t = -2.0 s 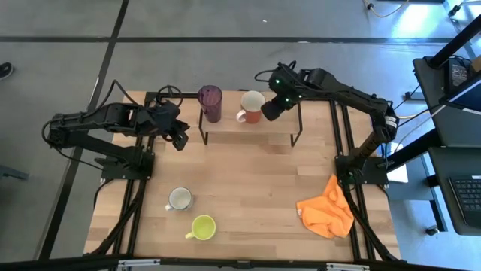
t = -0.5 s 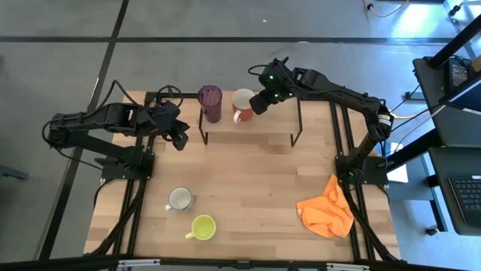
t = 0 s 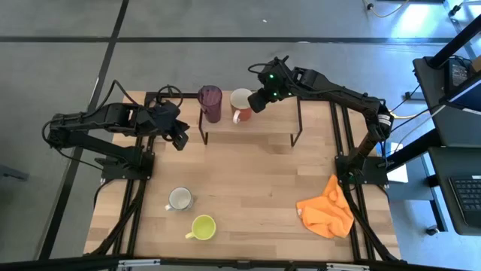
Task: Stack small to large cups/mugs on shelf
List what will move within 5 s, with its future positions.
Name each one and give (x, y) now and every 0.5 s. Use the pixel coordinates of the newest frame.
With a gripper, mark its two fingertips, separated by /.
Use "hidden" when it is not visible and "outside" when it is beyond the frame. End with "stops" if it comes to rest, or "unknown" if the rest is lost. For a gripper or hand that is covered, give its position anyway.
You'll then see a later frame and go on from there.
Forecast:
white patterned mug: (180, 199) (180, 199) (180, 199) (180, 199) (180, 199) (180, 199) (180, 199) (182, 199) (187, 197) (193, 192) (208, 183)
robot's left gripper: (188, 126)/(189, 127) (188, 126)/(189, 127) (188, 126)/(189, 127) (186, 130)/(187, 132) (186, 153)/(187, 155) (175, 176)/(177, 178) (173, 183)/(175, 187) (172, 191)/(174, 195) (178, 193)/(180, 195) (186, 185)/(186, 185) (200, 172)/(200, 172)
robot's right gripper: (255, 97)/(255, 97) (250, 96)/(250, 96) (248, 93)/(248, 93) (253, 100)/(254, 99) (269, 132)/(270, 130) (273, 148)/(274, 146) (274, 154)/(277, 148) (273, 153)/(278, 147) (274, 153)/(278, 147) (283, 148)/(286, 144) (291, 148)/(294, 145)

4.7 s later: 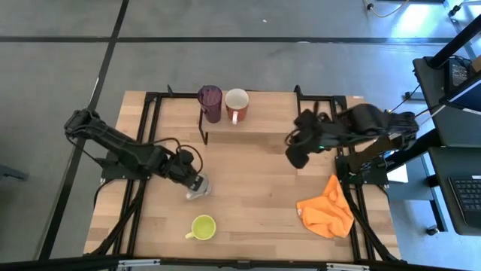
white patterned mug: (199, 186) (213, 181) (222, 179) (223, 179) (222, 181) (231, 175) (231, 175) (231, 175) (232, 174) (236, 175) (238, 175)
robot's left gripper: (191, 179)/(191, 179) (205, 170)/(205, 171) (214, 173)/(216, 173) (213, 172)/(215, 173) (206, 176)/(209, 177) (209, 173)/(211, 174) (208, 172)/(210, 173) (213, 172)/(215, 174) (219, 173)/(220, 175) (225, 178)/(226, 180) (228, 176)/(229, 178)
robot's right gripper: (290, 143)/(293, 139) (287, 152)/(290, 149) (283, 154)/(286, 150) (284, 155)/(286, 151) (279, 157)/(282, 154) (280, 157)/(282, 154) (272, 174)/(275, 171) (258, 184)/(261, 182) (245, 190)/(248, 188) (249, 187)/(253, 185) (253, 186)/(256, 185)

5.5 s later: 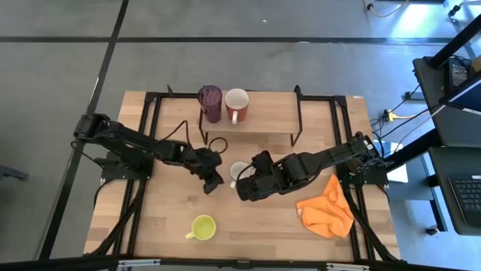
robot's left gripper: (222, 181)/(223, 183) (203, 166)/(203, 168) (190, 161)/(190, 162) (188, 162)/(188, 164) (186, 166)/(186, 167) (186, 166)/(186, 168) (184, 162)/(185, 164) stops
robot's right gripper: (252, 183)/(256, 182) (252, 175)/(256, 173) (260, 170)/(264, 168) (260, 179)/(263, 177) (249, 172)/(253, 170) (250, 167)/(253, 166) (249, 167)/(252, 166) (250, 170)/(253, 168) stops

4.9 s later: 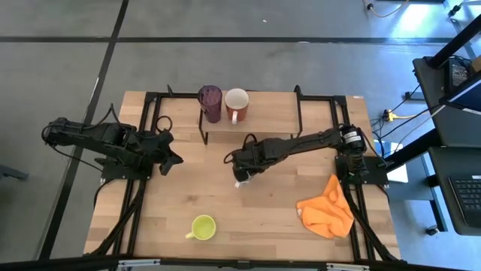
white patterned mug: (244, 172) (247, 172) (247, 174) (253, 166) (261, 157) (267, 143) (270, 126) (272, 116) (269, 113) (265, 112) (264, 110)
robot's right gripper: (252, 169)/(255, 167) (255, 168)/(256, 168) (255, 169)/(256, 169) (258, 167)/(259, 166) (270, 156)/(271, 156) (279, 137)/(280, 136) (280, 117)/(281, 116) (281, 111)/(282, 111) (274, 109)/(275, 108) (274, 108)/(276, 107) (271, 102)/(273, 101)

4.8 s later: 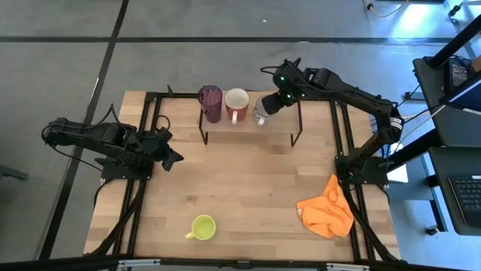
robot's right gripper: (271, 103)/(273, 102) (272, 103)/(274, 102) (271, 103)/(273, 102) (270, 104)/(274, 102) (270, 99)/(273, 98) (268, 95)/(269, 95) (265, 95)/(267, 94) (267, 86)/(268, 85) (256, 106)/(257, 105) (251, 123)/(257, 121) (246, 122)/(257, 121)

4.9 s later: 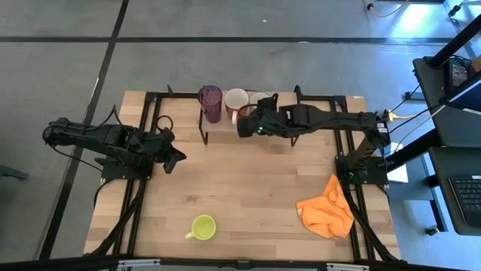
robot's right gripper: (246, 122)/(257, 120) (247, 120)/(257, 121) (247, 121)/(253, 121) (239, 118)/(245, 118) (239, 120)/(240, 119) (243, 122)/(244, 122) (246, 122)/(246, 122) (244, 119)/(244, 119) (246, 114)/(247, 114) (250, 116)/(250, 116) (253, 117)/(253, 117)

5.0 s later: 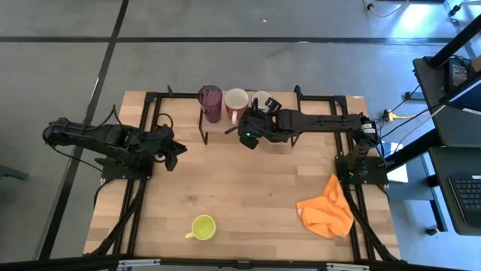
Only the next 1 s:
robot's right gripper: (253, 117)/(253, 117) (251, 117)/(251, 117) (260, 75)/(260, 75)

